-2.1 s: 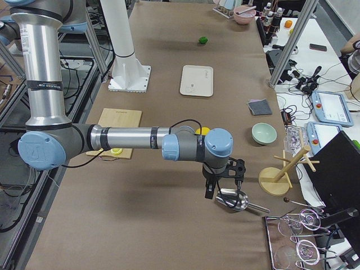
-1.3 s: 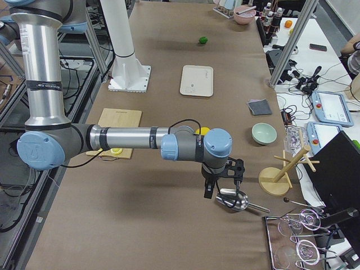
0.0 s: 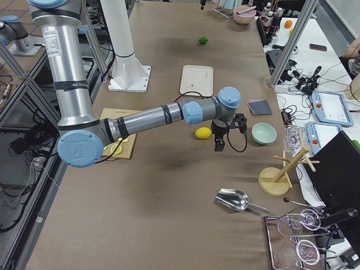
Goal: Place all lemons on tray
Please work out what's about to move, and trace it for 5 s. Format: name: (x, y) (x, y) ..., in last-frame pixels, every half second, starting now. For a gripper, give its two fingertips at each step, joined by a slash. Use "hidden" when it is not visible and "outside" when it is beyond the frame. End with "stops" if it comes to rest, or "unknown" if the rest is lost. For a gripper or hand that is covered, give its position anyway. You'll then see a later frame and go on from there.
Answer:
yellow lemon: (203, 133) (203, 133) (203, 133) (203, 133) (203, 133) (203, 133) (204, 127) (204, 123) hidden hidden hidden
green lime: (203, 40) (203, 40) (203, 40) (203, 40) (203, 40) (203, 40) (203, 40) (203, 39) (205, 34) (206, 30) (207, 28)
right gripper: (219, 151)/(218, 147) (218, 143)/(217, 138) (216, 136)/(216, 132) (214, 136)/(213, 131) (210, 137)/(209, 128) (208, 139)/(206, 130) (208, 134)/(206, 125) (208, 125)/(207, 116) (209, 109)/(208, 101) (210, 93)/(209, 86) (208, 89)/(208, 82)
left gripper: (202, 10)/(202, 8) (202, 20)/(202, 18) (202, 28)/(202, 26) (202, 31)/(203, 29) (202, 38)/(204, 34) (202, 42)/(204, 38) (202, 42)/(204, 38) (203, 41)/(204, 37) (204, 36)/(205, 32) (206, 31)/(207, 27) (206, 30)/(208, 26)

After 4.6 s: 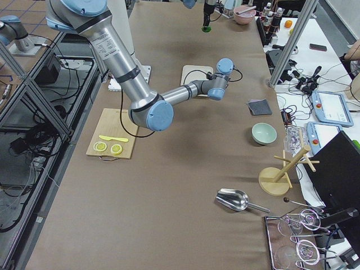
green lime: (206, 29) (207, 28) (208, 28) (207, 33) (205, 44) (203, 53) (201, 61) (199, 68) stops
right gripper: (210, 89)/(209, 82) (208, 88)/(207, 81) (206, 88)/(206, 81) (206, 89)/(206, 82) (210, 92)/(209, 84) (212, 101)/(210, 94) (213, 117)/(212, 111) (214, 132)/(213, 128) (217, 145)/(216, 141) (219, 161)/(219, 156) (221, 180)/(221, 175)
left gripper: (206, 30)/(207, 26) (207, 30)/(208, 26) (207, 29)/(208, 26) (207, 35)/(208, 31) (205, 46)/(205, 42) (203, 55)/(203, 51) (202, 62)/(201, 57) (201, 69)/(199, 64) (202, 66)/(199, 62) (204, 51)/(203, 48) (206, 31)/(206, 28)

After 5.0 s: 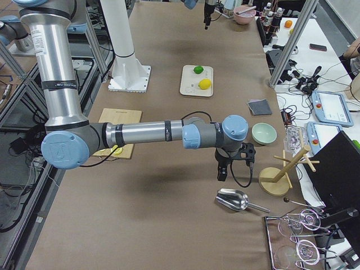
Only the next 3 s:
right gripper: (221, 181)/(221, 176) (221, 185)/(221, 180) (220, 188)/(220, 183) (220, 191)/(220, 186) stops

